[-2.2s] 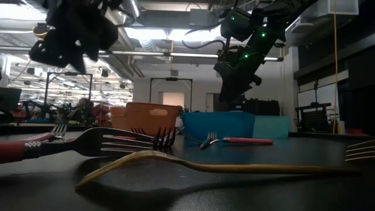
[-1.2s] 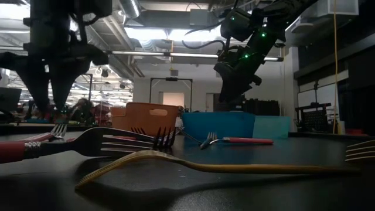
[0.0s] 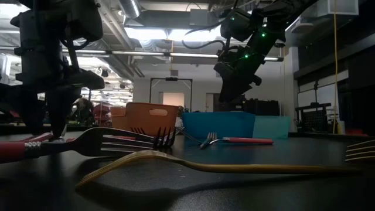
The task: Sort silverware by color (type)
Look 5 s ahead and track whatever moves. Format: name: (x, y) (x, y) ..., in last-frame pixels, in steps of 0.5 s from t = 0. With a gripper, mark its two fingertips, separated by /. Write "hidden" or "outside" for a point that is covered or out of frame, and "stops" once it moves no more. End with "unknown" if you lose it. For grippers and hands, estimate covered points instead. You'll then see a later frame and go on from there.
red-handled fork: (39, 137) (38, 137) (36, 137) (36, 133) (56, 112) (97, 84) (127, 78) (133, 87) (131, 97) (130, 100) hidden
robot's left gripper: (40, 140)/(56, 137) (38, 140)/(54, 138) (35, 145)/(44, 144) (38, 142)/(43, 142) (62, 116)/(66, 115) (116, 82)/(119, 80) (135, 81)/(138, 79) (138, 87)/(140, 85) (137, 102)/(139, 100) (137, 113)/(140, 111) (136, 116)/(141, 113)

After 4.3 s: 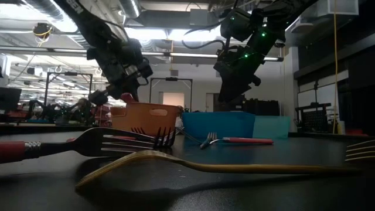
robot's left gripper: (136, 109)/(139, 108) (137, 114)/(141, 112) (136, 116)/(140, 113) (136, 116)/(140, 113) (140, 114)/(145, 111) (145, 100)/(148, 96) (147, 85)/(151, 81) (151, 83)/(154, 81) (153, 81)/(156, 78) stops
robot's right gripper: (220, 101)/(226, 102) (220, 101)/(226, 102) (220, 101)/(226, 102) (220, 101)/(226, 102) (220, 101)/(226, 102) (220, 101)/(226, 102) (213, 98)/(217, 99) (204, 88)/(203, 87) (210, 77)/(201, 76) (211, 93)/(200, 90) (211, 126)/(201, 122)

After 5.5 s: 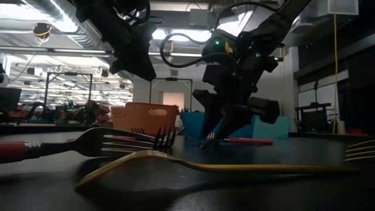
gold fork: (207, 141) (207, 141) (205, 142) (203, 141) (204, 140) (209, 135) (216, 122) (219, 102) (226, 81) (225, 68) (221, 82)
robot's right gripper: (215, 145)/(204, 141) (215, 146)/(206, 142) (212, 146)/(211, 145) (212, 145)/(212, 145) (211, 143)/(211, 143) (214, 135)/(214, 135) (230, 123)/(230, 123) (229, 101)/(229, 101) (233, 75)/(233, 75) (233, 66)/(233, 66) (219, 87)/(219, 87)

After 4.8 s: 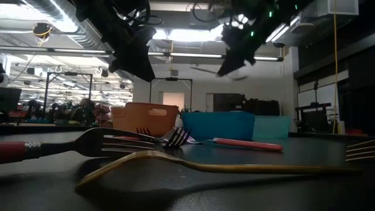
gold fork: (219, 74) (225, 94) (224, 103) (222, 112) (222, 116) (222, 117) (222, 117) hidden hidden hidden hidden
robot's left gripper: (151, 81)/(154, 79) (151, 81)/(154, 79) (151, 81)/(154, 79) (151, 81)/(154, 79) (151, 81)/(154, 79) (151, 81)/(154, 79) (151, 81)/(154, 79) (151, 81)/(154, 79) (152, 80)/(155, 78) (150, 70)/(151, 66) (129, 58)/(129, 51)
robot's right gripper: (220, 75)/(220, 75) (223, 95)/(223, 95) (220, 98)/(220, 99) (222, 113)/(222, 113) (223, 119)/(223, 119) stops

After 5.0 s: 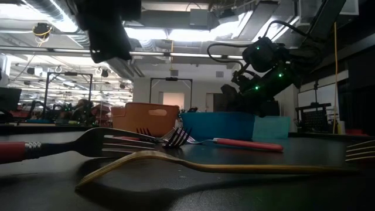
light blue-handled fork: hidden hidden hidden hidden hidden hidden hidden hidden (42, 125) (105, 110) (152, 98)
robot's left gripper: (129, 58)/(129, 51) (109, 47)/(110, 38) (5, 51)/outside outside outside outside outside outside (47, 124)/(47, 124) (119, 109)/(119, 109) (162, 96)/(162, 96)
robot's right gripper: (221, 118)/(225, 120) (221, 118)/(225, 120) (221, 118)/(225, 120) (221, 118)/(225, 120) (221, 118)/(225, 120) (221, 118)/(225, 120) (221, 118)/(225, 120) (213, 112)/(217, 114) (207, 103)/(211, 105) (202, 76)/(203, 81) (204, 68)/(205, 76)

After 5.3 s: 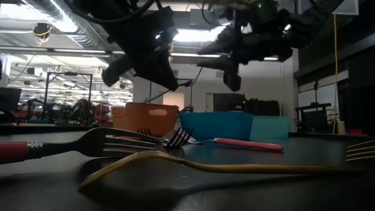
light blue-handled fork: (170, 91) (178, 84) (183, 80) (185, 78) (187, 76) (189, 76) (190, 78) (192, 79) (210, 81) (237, 88) (251, 100)
robot's left gripper: (177, 89)/(177, 89) (181, 85)/(181, 85) (191, 76)/(191, 76) (192, 75)/(192, 75) (193, 75)/(193, 76) (195, 73)/(195, 73) (196, 72)/(195, 74) (194, 68)/(193, 71) (187, 71)/(186, 74) (186, 75)/(184, 77) (185, 75)/(183, 78)
robot's right gripper: (199, 54)/(199, 63) (195, 58)/(196, 65) (194, 60)/(196, 68) (195, 69)/(197, 77) (195, 70)/(197, 78) (195, 71)/(197, 76) (196, 76)/(196, 76) (197, 79)/(197, 79) (213, 78)/(213, 78) (240, 90)/(240, 90) (255, 106)/(255, 106)

